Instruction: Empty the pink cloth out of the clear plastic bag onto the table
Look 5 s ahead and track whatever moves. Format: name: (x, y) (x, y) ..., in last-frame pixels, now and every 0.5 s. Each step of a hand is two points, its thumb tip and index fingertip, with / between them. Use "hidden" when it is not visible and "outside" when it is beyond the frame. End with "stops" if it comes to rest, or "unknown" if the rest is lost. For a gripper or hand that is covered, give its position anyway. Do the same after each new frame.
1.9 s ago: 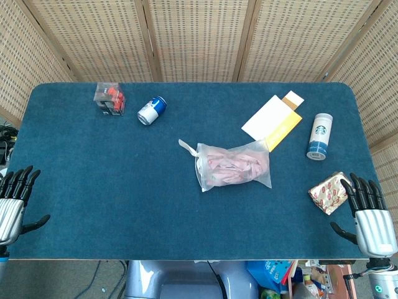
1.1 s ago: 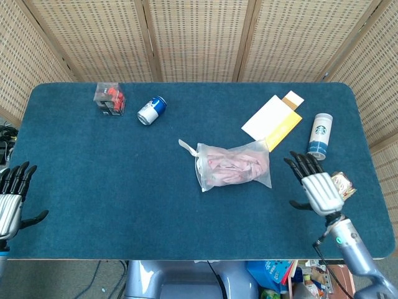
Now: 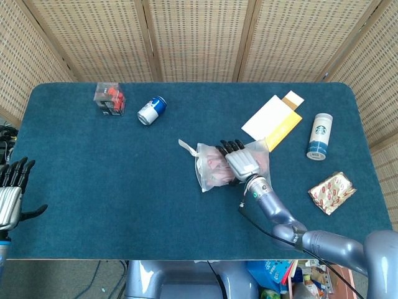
clear plastic bag: (233, 166) (233, 166) (224, 175) (201, 177) (182, 175) (180, 173) (180, 174) (178, 174) (180, 175) (188, 175) (201, 174)
pink floral cloth: (235, 166) (234, 166) (220, 173) (193, 175) (174, 174) (171, 172) (171, 173) (170, 174) (172, 175) (180, 174) (198, 173)
left robot hand: (47, 206)/(35, 161) (47, 204)/(34, 159) (56, 200)/(47, 155) (87, 188)/(89, 148) (120, 180)/(128, 149) (134, 182)/(142, 156) (143, 186)/(151, 157) (148, 188)/(160, 156) (154, 187)/(165, 157) (163, 186)/(170, 159) (178, 185)/(180, 159)
right robot hand: (229, 184)/(216, 147) (236, 182)/(223, 148) (229, 185)/(217, 160) (207, 185)/(194, 164) (187, 184)/(175, 162) (185, 182)/(172, 161) (184, 183)/(172, 161) (182, 184)/(169, 162) (183, 183)/(172, 162) (192, 182)/(181, 160) (224, 176)/(208, 136)

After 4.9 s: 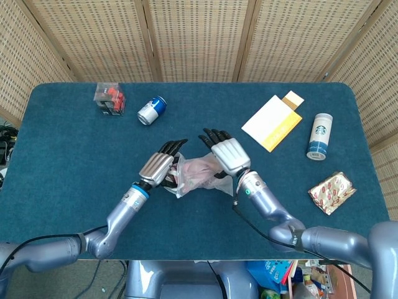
clear plastic bag: (200, 174) (204, 176) (204, 174) (205, 173) (205, 172) (205, 173) (204, 173) (203, 173) (201, 172) (205, 169) (222, 162)
pink floral cloth: (197, 172) (203, 175) (203, 173) (204, 171) (203, 171) (203, 172) (202, 172) (201, 172) (199, 171) (197, 167) (171, 154)
left robot hand: (177, 186)/(178, 160) (182, 183)/(187, 156) (184, 177)/(190, 153) (188, 176)/(194, 153) (188, 175)/(192, 151) (187, 176)/(191, 153) (186, 176)/(189, 153) (184, 176)/(189, 153) (183, 176)/(187, 152) (178, 168)/(181, 145) (144, 147)/(148, 123)
right robot hand: (215, 176)/(199, 136) (259, 176)/(243, 137) (271, 174)/(261, 161) (221, 209)/(233, 204) (206, 209)/(217, 199) (208, 199)/(217, 190) (209, 197)/(216, 189) (210, 194)/(215, 187) (210, 194)/(216, 188) (223, 189)/(228, 183) (249, 181)/(256, 175)

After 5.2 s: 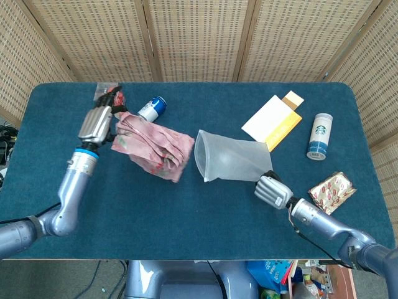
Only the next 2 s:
clear plastic bag: (232, 158) (254, 153) stops
pink floral cloth: (154, 147) (78, 131) (94, 147) (98, 154) (98, 154)
left robot hand: (123, 135)/(127, 111) (69, 128)/(66, 109) (62, 145)/(54, 108) (52, 171)/(30, 124) (47, 196)/(24, 151)
right robot hand: (263, 177)/(270, 171) (272, 177)/(279, 171) (276, 178)/(276, 164) (293, 195)/(284, 165) (306, 208)/(305, 168)

